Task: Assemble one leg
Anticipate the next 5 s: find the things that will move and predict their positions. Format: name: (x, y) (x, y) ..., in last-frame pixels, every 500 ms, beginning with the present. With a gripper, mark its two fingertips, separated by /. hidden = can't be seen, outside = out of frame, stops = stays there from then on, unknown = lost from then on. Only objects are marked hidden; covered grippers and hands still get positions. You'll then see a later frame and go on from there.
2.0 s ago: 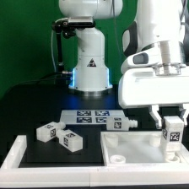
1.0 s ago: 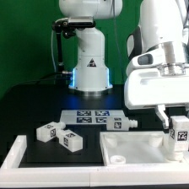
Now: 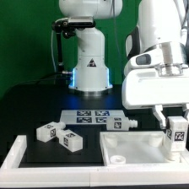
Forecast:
white table leg with markers: (176, 136) (176, 134) (175, 136) (174, 137) (174, 141) (172, 142) (171, 142) (171, 142) (172, 142) (173, 142) (175, 142)
gripper: (170, 127)/(183, 126) (170, 125)/(184, 124) (166, 127)/(179, 126) (168, 127)/(181, 127) (167, 132)/(180, 131) (168, 132)/(182, 131) (160, 133)/outside (159, 131)/outside (162, 133)/outside (164, 134)/outside (169, 133)/(183, 134)

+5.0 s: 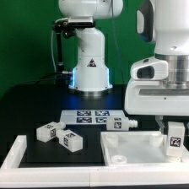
white table leg with markers: (175, 142) (173, 142) (172, 142) (171, 142) (172, 142) (173, 142) (174, 143) stops
gripper: (169, 133)/(183, 134) (167, 134)/(180, 137) (170, 133)/(180, 137) (163, 136)/outside (158, 138)/outside (163, 139)/(183, 138) (167, 137)/(182, 140) (174, 136)/(182, 141) (167, 135)/(186, 141) (162, 136)/outside (162, 139)/outside

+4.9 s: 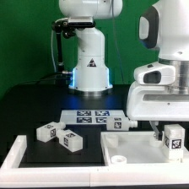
gripper: (160, 139)/outside (169, 139)/(183, 140) (171, 138)/(182, 142) (171, 137)/(184, 145) (163, 138)/outside (162, 140)/outside (167, 140)/(187, 141) (170, 139)/(184, 142) (171, 139)/(177, 144) (165, 138)/(185, 145) (160, 140)/outside

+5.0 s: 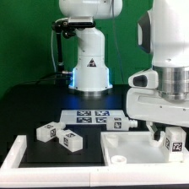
gripper: (160, 140)/outside (163, 139)/outside (169, 139)/(183, 141) (168, 137)/(176, 142) (164, 137)/(183, 145) (160, 139)/outside (160, 142)/outside (169, 141)/(183, 142) (170, 140)/(181, 144) (174, 139)/(177, 145) (164, 140)/(187, 148)

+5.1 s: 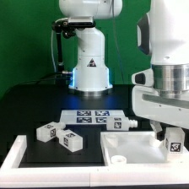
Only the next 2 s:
white table leg with markers: (174, 146) (176, 146) (176, 146) (172, 146) (169, 146)
white square tabletop: (146, 150) (147, 149) (147, 149) (145, 148) (143, 147)
gripper: (164, 140)/outside (165, 142)/outside (167, 145)/(187, 146) (163, 144)/(178, 147) (163, 144)/(177, 146)

